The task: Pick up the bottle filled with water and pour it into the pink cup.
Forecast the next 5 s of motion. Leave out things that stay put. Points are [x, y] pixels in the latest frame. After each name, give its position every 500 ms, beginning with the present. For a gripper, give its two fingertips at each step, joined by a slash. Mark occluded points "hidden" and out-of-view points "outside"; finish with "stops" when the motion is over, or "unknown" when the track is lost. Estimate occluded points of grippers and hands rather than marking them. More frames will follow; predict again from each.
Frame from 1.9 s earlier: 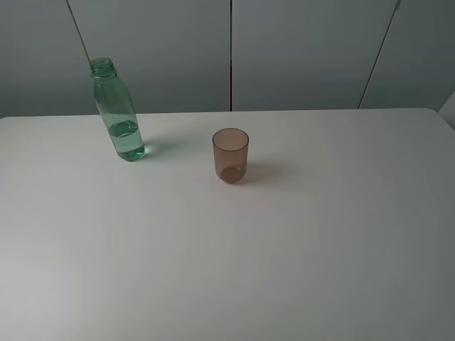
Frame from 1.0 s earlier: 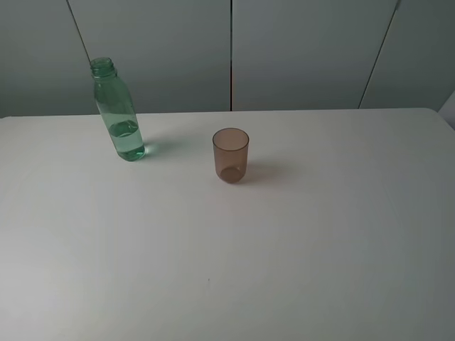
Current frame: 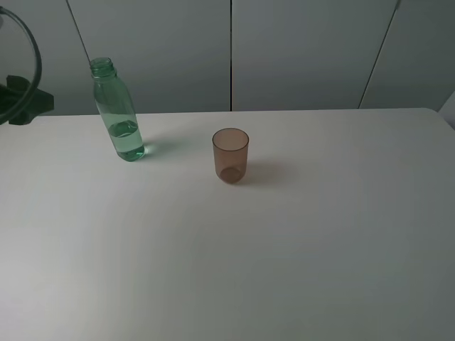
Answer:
black robot gripper: [53, 103]/[28, 89] [91, 125]/[63, 113] [106, 130]/[74, 119] [99, 131]/[68, 119] [104, 133]/[75, 119] [117, 130]/[88, 117] [124, 128]/[95, 116] [130, 126]/[102, 115] [137, 125]/[109, 114] [146, 122]/[119, 111] [146, 123]/[122, 112]

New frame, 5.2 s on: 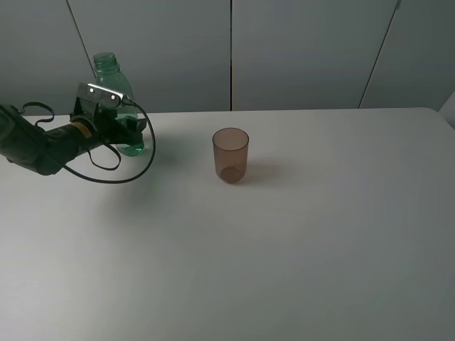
green transparent bottle: [119, 106] [121, 105] [119, 72] [128, 48] [148, 18] [171, 29] [193, 48] [203, 64] [212, 80] [215, 88] [217, 94]
black robot gripper: [146, 123]/[123, 113] [146, 122]/[125, 113] [148, 96]/[127, 87] [155, 76]/[134, 65] [171, 45]/[151, 34] [189, 57]/[172, 40] [203, 73]/[192, 49] [208, 84]/[204, 55] [213, 96]/[216, 62] [215, 101]/[222, 67] [216, 103]/[226, 70]

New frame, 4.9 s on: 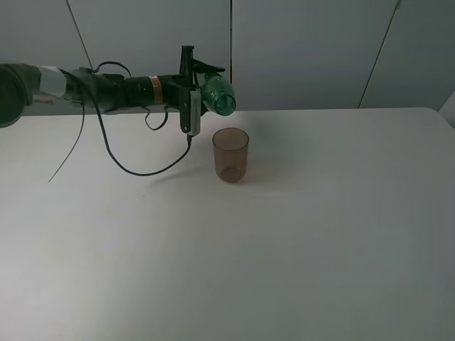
green transparent bottle: [217, 94] [217, 95] [218, 96] [218, 94] [218, 92] [218, 90] [218, 88] [219, 85] [219, 83] [220, 81] [221, 78]
black robot gripper: [215, 104]/[225, 70] [216, 102]/[227, 71] [217, 101]/[229, 72] [217, 98]/[230, 69] [217, 96]/[230, 67] [218, 93]/[230, 65] [219, 89]/[231, 62] [221, 85]/[232, 59] [223, 82]/[233, 57] [224, 79]/[234, 54] [225, 76]/[235, 53]

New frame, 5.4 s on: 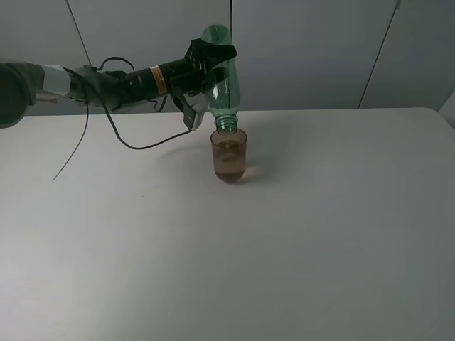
green transparent bottle: [222, 76] [222, 75] [224, 71] [226, 69] [227, 69] [225, 69] [203, 60] [145, 38] [115, 65] [85, 93] [81, 104]
black robot gripper: [225, 73]/[237, 52] [226, 72]/[237, 50] [228, 68]/[240, 45] [231, 65]/[242, 43] [234, 65]/[243, 42] [232, 67]/[240, 39] [208, 67]/[212, 36] [171, 62]/[148, 39] [143, 94]/[129, 73] [115, 125]/[110, 108] [111, 135]/[108, 118]

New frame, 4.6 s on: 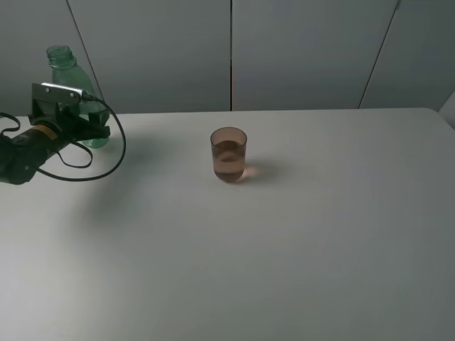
green transparent bottle: [79, 98] [81, 105] stops
black robot gripper: [109, 131]/[107, 114] [111, 136]/[108, 119] [110, 136]/[108, 119] [109, 133]/[105, 118] [109, 128]/[94, 116] [109, 124]/[84, 114] [101, 131]/[71, 121] [70, 126]/[40, 116] outside outside outside

